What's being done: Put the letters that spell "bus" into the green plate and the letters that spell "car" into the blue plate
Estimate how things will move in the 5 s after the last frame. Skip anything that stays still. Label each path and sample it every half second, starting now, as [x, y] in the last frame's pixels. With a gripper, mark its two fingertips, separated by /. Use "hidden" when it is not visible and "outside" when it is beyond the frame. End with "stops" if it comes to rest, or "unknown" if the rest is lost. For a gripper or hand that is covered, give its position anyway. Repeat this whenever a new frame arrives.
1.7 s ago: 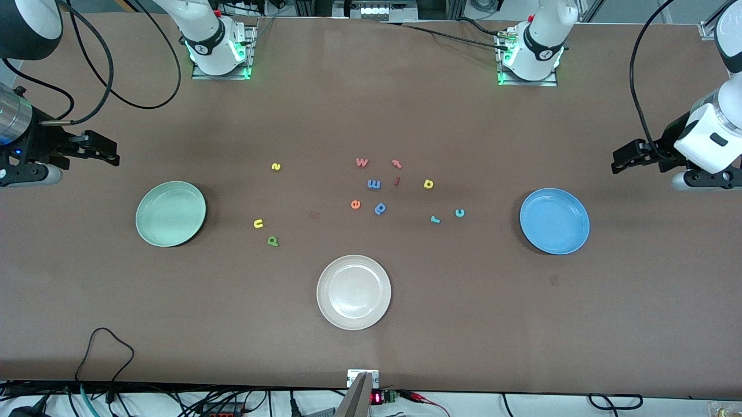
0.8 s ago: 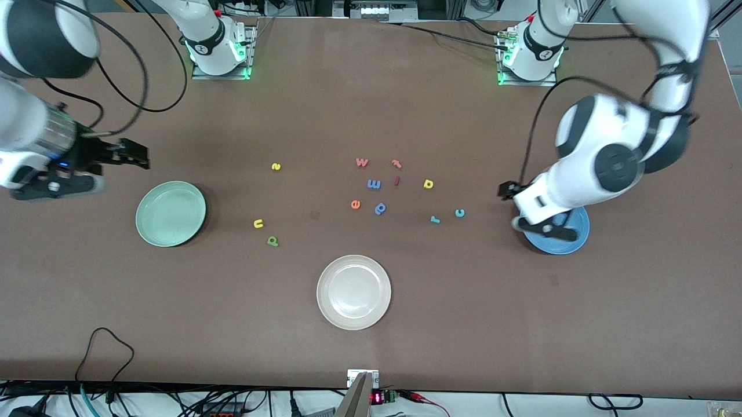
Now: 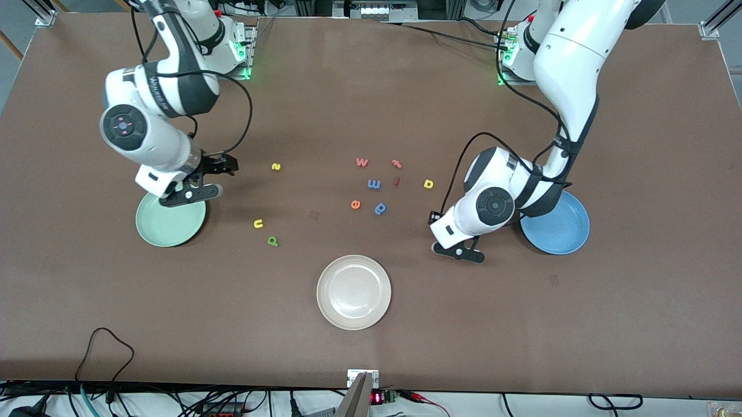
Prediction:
robot's left gripper: [435, 224]/[457, 229] [430, 223]/[449, 227] [426, 220]/[444, 222] [429, 220]/[441, 222] [431, 220]/[439, 221] [451, 215]/[460, 216] [536, 221]/[546, 220] [549, 222]/[558, 222] [527, 220]/[554, 222] [478, 215]/[503, 219] [454, 217]/[476, 220]
robot's right gripper: [198, 179]/[232, 172] [226, 165]/[257, 164] [242, 161]/[272, 162] [257, 164]/[285, 165] [261, 164]/[286, 166] [265, 164]/[284, 165] [267, 164]/[286, 166] [268, 164]/[287, 165] [270, 164]/[286, 166] stops

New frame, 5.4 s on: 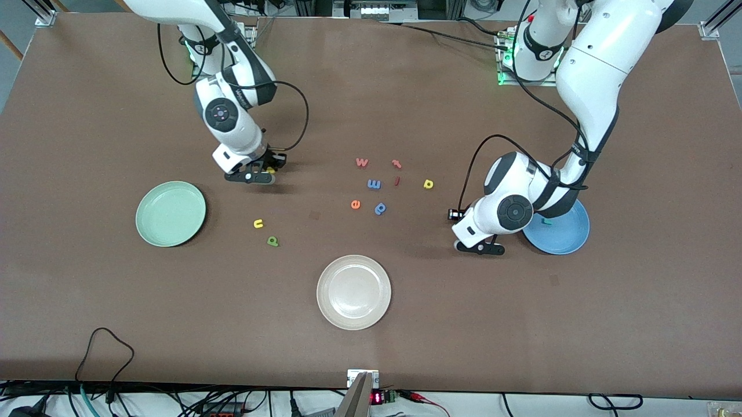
yellow letter s: [270, 170] [195, 199] [184, 216] hidden hidden hidden [180, 222] stops
robot's left gripper: [454, 216]/[473, 218] [452, 214]/[469, 215] [456, 214]/[464, 214] [464, 210]/[473, 211] [537, 219]/[546, 219] [544, 212]/[552, 212] [530, 211]/[549, 211] [466, 202]/[490, 208] [424, 182]/[446, 188] [420, 181]/[439, 186] [419, 181]/[437, 186]
robot's right gripper: [267, 168]/[276, 169] [192, 197]/[201, 196] [168, 216]/[181, 214] [151, 226]/[183, 221] [194, 230]/[227, 221] [229, 229]/[251, 221] [241, 228]/[261, 222] [250, 227]/[269, 223] [249, 228]/[267, 224] stops

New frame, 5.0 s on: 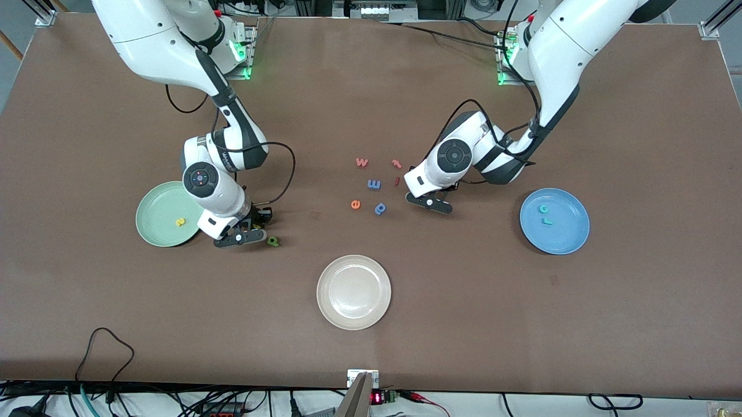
yellow letter u: [259, 224] hidden hidden hidden [172, 202] [172, 202] [172, 202] [172, 202] [172, 202] hidden hidden
robot's left gripper: [419, 181]/[437, 186] [423, 182]/[437, 186] [426, 183]/[435, 186] [446, 190]/[455, 192] [528, 215]/[537, 214] [561, 219]/[570, 218] [555, 222]/[569, 221] [567, 233]/[603, 233] [574, 243]/[614, 245] [608, 239]/[652, 240] [636, 201]/[680, 199]
robot's right gripper: [253, 227]/[261, 226] [194, 226]/[203, 224] [158, 218]/[175, 215] [184, 228]/[215, 217] [232, 233]/[258, 224] [252, 238]/[271, 231] [260, 242]/[278, 235] [260, 245]/[278, 238] [263, 245]/[281, 238] [267, 245]/[277, 241] [267, 245]/[276, 241]

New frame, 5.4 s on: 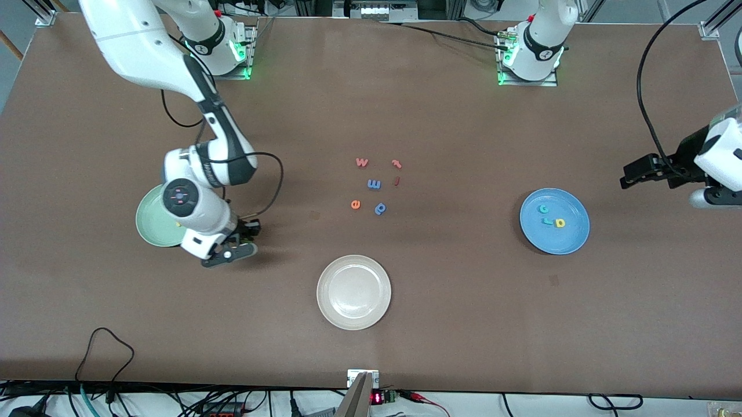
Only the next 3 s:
robot's right gripper: [240, 241]/[250, 238] [182, 225]/[192, 223] [166, 212]/[180, 209] [132, 223]/[166, 215] [84, 185]/[127, 174] [81, 170]/[127, 158] [80, 165]/[126, 157]

